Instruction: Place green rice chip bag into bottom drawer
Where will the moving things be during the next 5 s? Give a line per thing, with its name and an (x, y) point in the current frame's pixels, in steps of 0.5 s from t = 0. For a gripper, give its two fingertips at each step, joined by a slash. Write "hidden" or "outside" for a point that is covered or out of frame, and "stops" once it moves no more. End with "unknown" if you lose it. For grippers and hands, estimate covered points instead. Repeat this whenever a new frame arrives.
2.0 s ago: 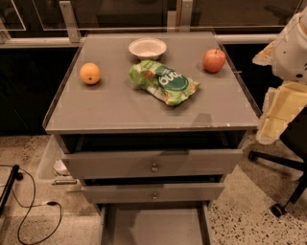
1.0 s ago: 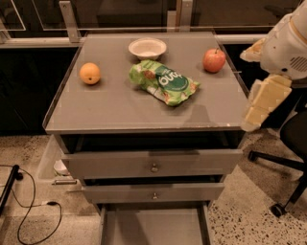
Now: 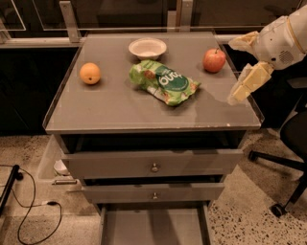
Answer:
green rice chip bag: (164, 82) (164, 82) (164, 82) (164, 82) (164, 82) (163, 82) (162, 82) (163, 80) (165, 80) (168, 79) (175, 80)
robot gripper: (231, 101)/(230, 44) (213, 102)/(215, 44) (186, 102)/(193, 47) (171, 103)/(181, 53) (161, 107)/(173, 62) (156, 107)/(170, 66) (155, 103)/(167, 68) (159, 93)/(164, 78) (162, 92)/(167, 78) (165, 90)/(170, 78) (174, 91)/(178, 78)

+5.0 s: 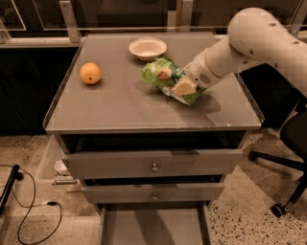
green rice chip bag: (175, 80) (183, 84) (189, 90) (193, 114) (194, 149) (191, 158) (188, 167) (187, 196) (190, 207) (195, 209) (190, 215)
robot gripper: (174, 91)/(178, 78) (184, 94)/(190, 78) (191, 101)/(197, 81) (195, 126)/(201, 104) (198, 161)/(202, 137) (197, 172)/(199, 146) (197, 183)/(196, 155) (193, 212)/(190, 187) (196, 221)/(193, 199) (199, 223)/(197, 202) (195, 227)/(193, 208)

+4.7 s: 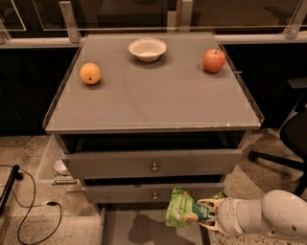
green rice chip bag: (195, 209) (188, 218) (183, 222) (181, 224) (178, 225) (176, 225) (174, 224) (172, 224) (169, 225) stops
robot gripper: (200, 223)/(197, 202) (192, 230)/(190, 211) (188, 233)/(186, 215) (185, 235)/(184, 218) (182, 237)/(181, 221) (179, 235)/(179, 220) (176, 234)/(176, 220) (174, 233)/(174, 219) (171, 234)/(171, 220) (170, 235)/(170, 221) (169, 240)/(170, 221)

